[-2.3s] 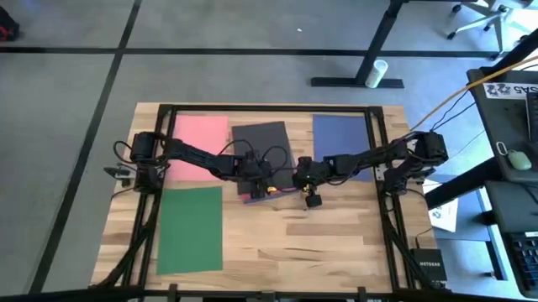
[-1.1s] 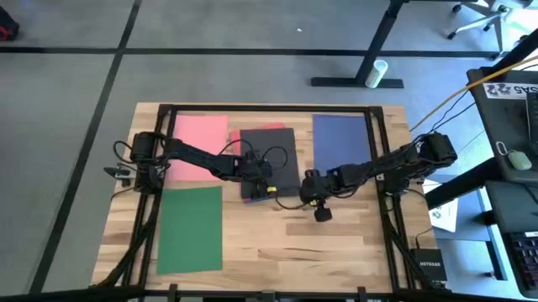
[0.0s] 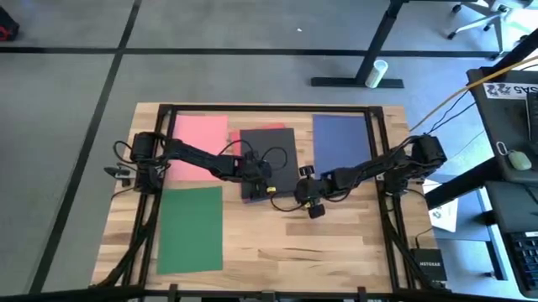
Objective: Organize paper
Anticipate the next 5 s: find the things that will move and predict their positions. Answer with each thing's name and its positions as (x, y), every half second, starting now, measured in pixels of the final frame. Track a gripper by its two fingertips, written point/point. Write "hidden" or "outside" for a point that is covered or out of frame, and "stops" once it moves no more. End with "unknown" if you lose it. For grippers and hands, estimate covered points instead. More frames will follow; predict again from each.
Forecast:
black paper sheet: (269, 163) (272, 163) (287, 172) (303, 197) (328, 229) (351, 226) stops
left gripper: (255, 191)/(255, 188) (255, 191)/(255, 188) (256, 185)/(256, 182) (258, 190)/(258, 186) (260, 207)/(260, 204) (268, 219)/(269, 216) stops
right gripper: (297, 195)/(296, 192) (298, 195)/(298, 192) (311, 206)/(310, 203) (326, 234)/(325, 231) (353, 267)/(353, 263) (377, 268)/(377, 264) (379, 268)/(379, 264) (374, 267)/(372, 259) (352, 241)/(349, 234) (338, 216)/(335, 212) (333, 215)/(331, 211)

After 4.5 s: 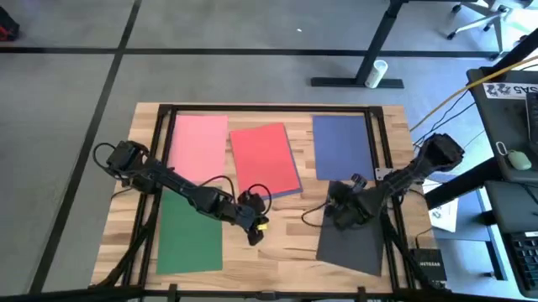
left gripper: (267, 222)/(268, 219) (267, 222)/(268, 219) (267, 222)/(268, 219) (266, 224)/(267, 220) (264, 225)/(265, 222) (256, 226)/(257, 222) (257, 224)/(258, 221) (261, 222)/(261, 219) (253, 217)/(253, 215) stops
right gripper: (338, 216)/(335, 212) (333, 215)/(331, 211) (330, 216)/(329, 213) (327, 217)/(325, 213) (323, 217)/(321, 214) (313, 206)/(312, 202) (306, 199)/(306, 195) (298, 192)/(297, 188) (286, 192)/(285, 189) (282, 192)/(281, 189) (282, 196)/(281, 193)

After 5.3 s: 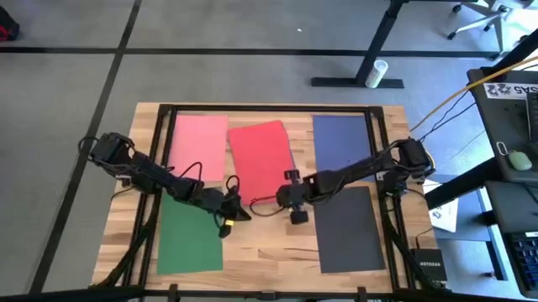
red paper sheet: (262, 164) (267, 178) (271, 192) (273, 207) (272, 222) (272, 233) (272, 233) (272, 234) (271, 239) (271, 244) (271, 244)
left gripper: (250, 220)/(250, 217) (248, 221)/(248, 219) (245, 223)/(245, 220) (244, 224)/(244, 222) (243, 225)/(243, 222) (243, 225)/(243, 222) (243, 225)/(243, 222) (243, 225)/(243, 222) (242, 226)/(242, 223) stops
right gripper: (282, 200)/(281, 196) (283, 214)/(282, 210) (284, 227)/(283, 224) (283, 242)/(282, 238) (282, 252)/(281, 249) (284, 255)/(283, 251) (288, 257)/(288, 253) (288, 259)/(288, 256) (285, 255)/(284, 252) (282, 251)/(281, 247) (277, 226)/(276, 223)

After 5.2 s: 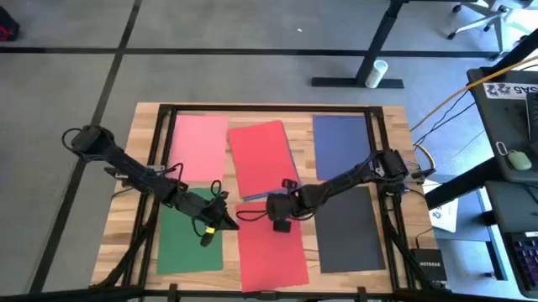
red paper sheet: (261, 158) (261, 158) (261, 158) (261, 157) (261, 152) (265, 148) stops
green paper sheet: (262, 159) (262, 159) (262, 159) (262, 158) (262, 153) (266, 149) stops
blue paper sheet: (264, 161) (264, 161) (264, 161) (264, 160) (263, 155) (267, 152) stops
left gripper: (239, 229)/(239, 226) (239, 228)/(239, 226) (239, 228)/(239, 226) (235, 233)/(235, 231) (233, 236)/(233, 234) stops
right gripper: (275, 216)/(274, 213) (273, 218)/(272, 215) (270, 214)/(269, 211) (265, 188)/(265, 185) (264, 177)/(264, 173) (265, 174)/(265, 170) (268, 169)/(268, 165) (270, 164)/(270, 160) (272, 173)/(272, 169) (273, 191)/(272, 187) (273, 209)/(272, 206)

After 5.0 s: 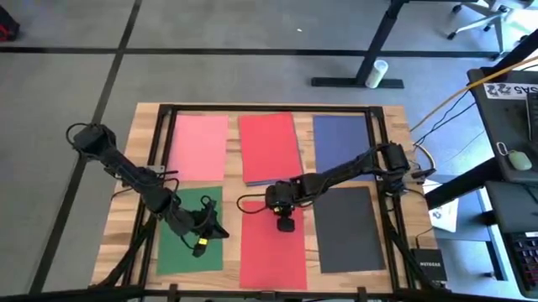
red paper sheet: (268, 146) (268, 146) (270, 144) (271, 143) (272, 143) (273, 143) (274, 143) (272, 143) (274, 150) (277, 158) (279, 167)
left gripper: (229, 237)/(229, 234) (231, 231)/(231, 228) (231, 228)/(231, 226) stops
right gripper: (273, 209)/(272, 206) (261, 192)/(261, 189) (258, 184)/(258, 180) (255, 175)/(255, 172) (254, 175)/(254, 171) (253, 176)/(253, 173) (254, 174)/(254, 171) (254, 174)/(254, 170) (255, 181)/(255, 178) (257, 191)/(256, 187) (259, 200)/(258, 197)

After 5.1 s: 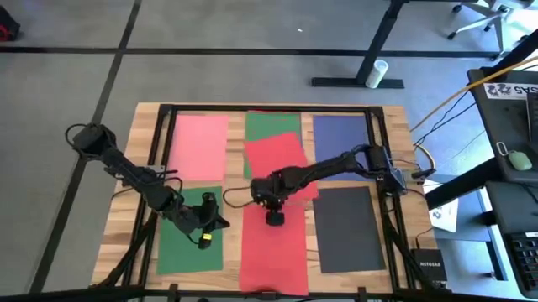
red paper sheet: (280, 169) (275, 191) (270, 211) (268, 227) (269, 232) (269, 232) (269, 232) (269, 233) (269, 235) (269, 239) (269, 244)
right gripper: (259, 202)/(258, 199) (261, 218)/(260, 215) (263, 235)/(262, 231) (267, 250)/(266, 247) (269, 255)/(267, 251) (268, 230)/(267, 227) (267, 200)/(266, 196) (270, 195)/(269, 192) (273, 197)/(272, 194) (276, 201)/(275, 198) (278, 207)/(277, 204)

